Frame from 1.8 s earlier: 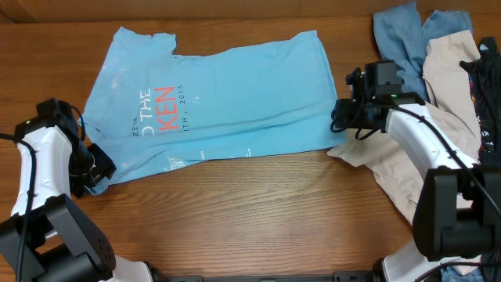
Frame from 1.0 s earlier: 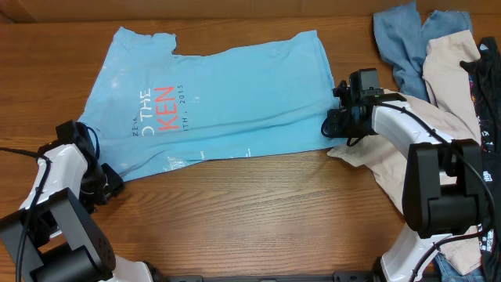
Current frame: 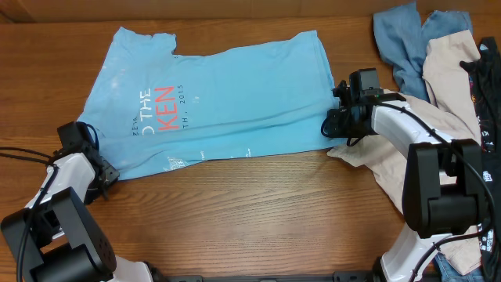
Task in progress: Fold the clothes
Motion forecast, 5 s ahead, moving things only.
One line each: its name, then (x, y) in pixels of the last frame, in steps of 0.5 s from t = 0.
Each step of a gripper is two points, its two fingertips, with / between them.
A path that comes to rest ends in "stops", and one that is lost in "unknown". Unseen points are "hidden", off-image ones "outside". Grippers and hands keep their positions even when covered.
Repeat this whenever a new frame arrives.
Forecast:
robot's left gripper: (90, 196)/(103, 186) (88, 189)/(94, 184) (77, 184)/(77, 183) (100, 196)/(101, 195) (89, 193)/(89, 193) (80, 186)/(80, 186) (44, 171)/(47, 169) (54, 171)/(56, 169) (119, 151)/(120, 150) (123, 157)/(126, 156) (129, 181)/(133, 179)
robot's right gripper: (326, 130)/(337, 130) (326, 130)/(337, 130) (326, 129)/(337, 130) (326, 129)/(337, 129) (326, 130)/(337, 130) (327, 130)/(337, 130) (327, 130)/(338, 130) (327, 131)/(338, 131) (330, 118)/(339, 118) (330, 135)/(340, 135) (329, 147)/(339, 147)

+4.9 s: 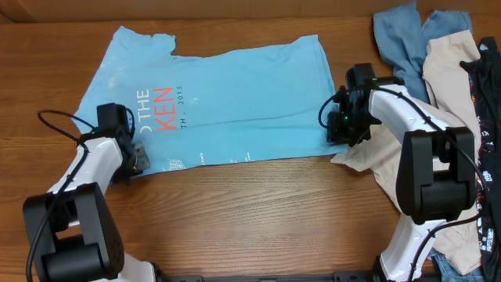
light blue printed T-shirt: (201, 110) (205, 114) (207, 116) (207, 116) (207, 118) (207, 126) (207, 135) stops
robot's left gripper: (127, 171)/(131, 169) (115, 201)/(117, 200) (114, 192)/(116, 190) (100, 162)/(114, 153) (120, 177)/(133, 169) (112, 194)/(125, 188) (108, 202)/(118, 196) (79, 156)/(116, 135) (65, 87)/(104, 72) (88, 68)/(120, 59) (106, 73)/(136, 65)
robot's right gripper: (329, 142)/(339, 142) (328, 161)/(338, 162) (329, 169)/(338, 171) (327, 139)/(339, 141) (329, 141)/(341, 142) (332, 163)/(344, 165) (334, 174)/(345, 176) (331, 118)/(357, 121) (325, 96)/(360, 99) (325, 107)/(360, 110) (326, 111)/(360, 114)

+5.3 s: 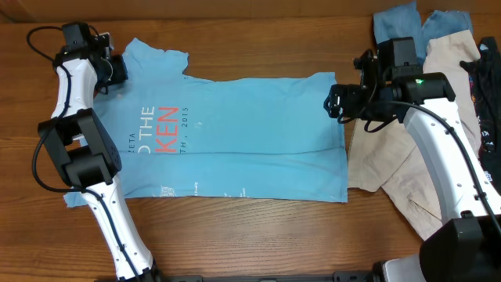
light blue printed T-shirt: (207, 135) (207, 136) (207, 136) (207, 136) (207, 136) (207, 136) (207, 136) (207, 141) (211, 152) (212, 158) (213, 163)
robot's left gripper: (119, 76)/(126, 74) (125, 88)/(125, 87) (127, 97)/(127, 97) (127, 97)/(127, 97) (127, 97)/(127, 97) (127, 97)/(127, 97) (122, 100)/(122, 100) (107, 99)/(107, 99) (100, 114)/(100, 114) (82, 134)/(83, 134) (89, 154)/(89, 153)
robot's right gripper: (325, 106)/(360, 108) (321, 78)/(352, 79) (312, 79)/(342, 80) (319, 77)/(339, 77) (327, 71)/(331, 71) (326, 73)/(334, 74) (332, 80)/(332, 80) (341, 83)/(341, 83) (348, 96)/(348, 96) (358, 121)/(358, 121) (357, 134)/(357, 134)

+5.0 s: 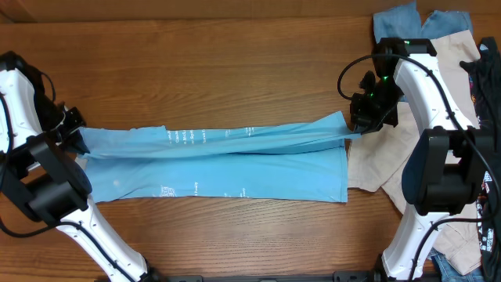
robot's left gripper: (89, 154)/(89, 153) (82, 159)/(82, 159) (89, 173)/(89, 173) (88, 173)/(89, 173) (88, 172)/(88, 172) (88, 172)/(88, 172) (77, 176)/(85, 171) (88, 169)/(95, 165) (113, 157)/(120, 153) stops
robot's right gripper: (357, 134)/(357, 134) (352, 148)/(352, 148) (348, 165)/(348, 165) (352, 158)/(352, 158) (352, 164)/(352, 164) (339, 164)/(354, 165) (338, 158)/(355, 159) (344, 151)/(366, 155) (334, 168)/(356, 173) (334, 166)/(356, 172) (367, 157)/(392, 169)

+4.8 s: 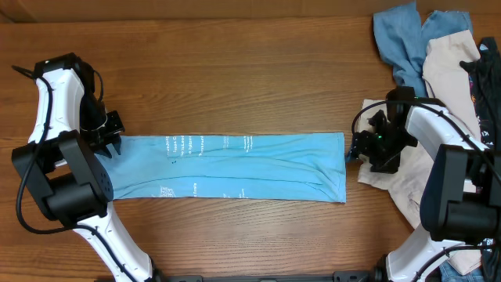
light blue printed T-shirt: (212, 167) (212, 167) (212, 167) (212, 167) (212, 167) (220, 166) (233, 163) (214, 164) (204, 165) stops
robot's right gripper: (348, 160)/(372, 169) (386, 145)/(412, 158) (362, 147)/(387, 156) (332, 170)/(355, 175) (325, 168)/(337, 171) (334, 171)/(334, 171) (364, 144)/(364, 144) (300, 148)/(300, 148) (258, 152)/(258, 152) (250, 152)/(250, 152) (240, 155)/(241, 155)

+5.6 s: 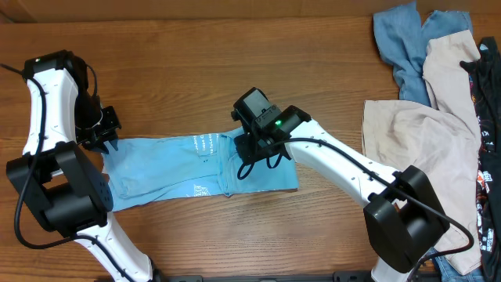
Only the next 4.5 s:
robot's left gripper: (110, 153)/(117, 150) (110, 153)/(117, 150) (110, 153)/(117, 150) (100, 162)/(117, 155) (110, 178)/(128, 171) (106, 183)/(128, 173) (108, 181)/(129, 172) (109, 182)/(129, 172) (120, 177)/(128, 173) (114, 177)/(116, 176)
robot's right gripper: (241, 154)/(253, 149) (249, 151)/(259, 148) (227, 143)/(238, 139) (278, 98)/(302, 93) (303, 96)/(326, 94) (303, 98)/(326, 97) stops

